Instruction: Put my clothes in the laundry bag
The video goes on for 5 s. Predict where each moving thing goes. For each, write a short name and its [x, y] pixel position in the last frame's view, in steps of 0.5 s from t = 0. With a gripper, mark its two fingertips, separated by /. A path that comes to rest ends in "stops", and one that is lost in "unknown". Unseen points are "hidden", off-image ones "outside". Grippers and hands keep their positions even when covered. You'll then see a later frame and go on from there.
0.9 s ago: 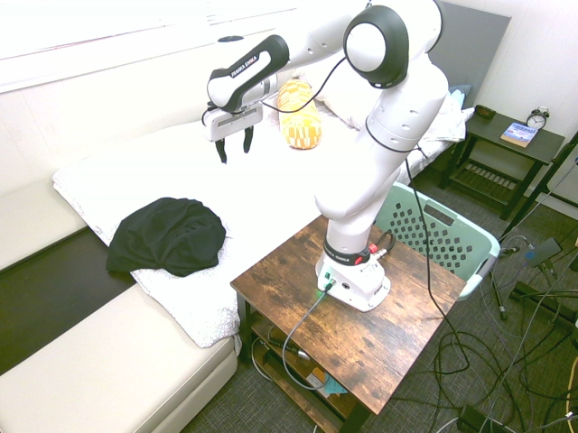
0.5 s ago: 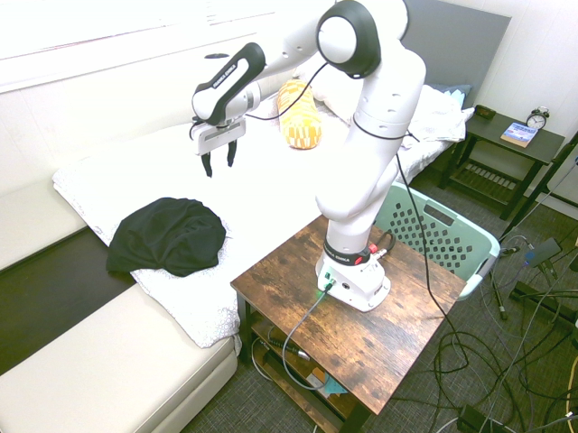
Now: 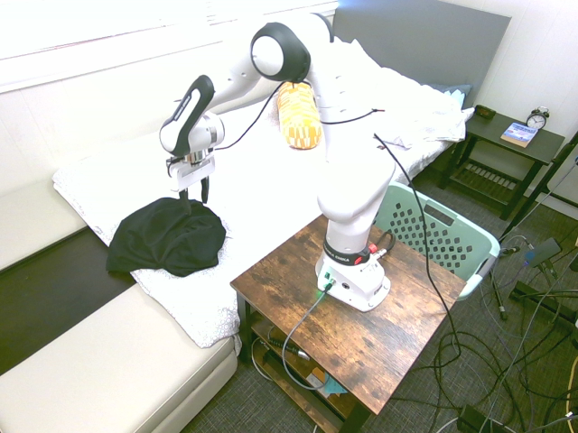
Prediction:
black garment: [167, 238] [167, 238] [167, 239] [167, 239] [164, 237] [159, 235] [181, 212] [272, 147] [363, 128] [431, 161] hidden
robot gripper: [188, 215]/[204, 203] [177, 238]/[195, 225] [177, 247]/[195, 231] [181, 244]/[192, 234] [179, 230]/[185, 228] [171, 214]/[177, 213] [200, 165]/[205, 164] [293, 86]/[297, 84] [387, 64]/[391, 61] [450, 109]/[453, 105] [461, 141]/[466, 135]

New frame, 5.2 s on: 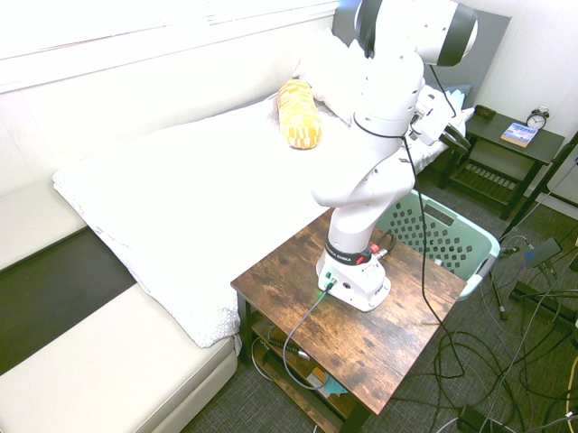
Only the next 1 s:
robot gripper: [466, 153]/[471, 147] [425, 129]/[434, 118] [320, 109]/[337, 97]

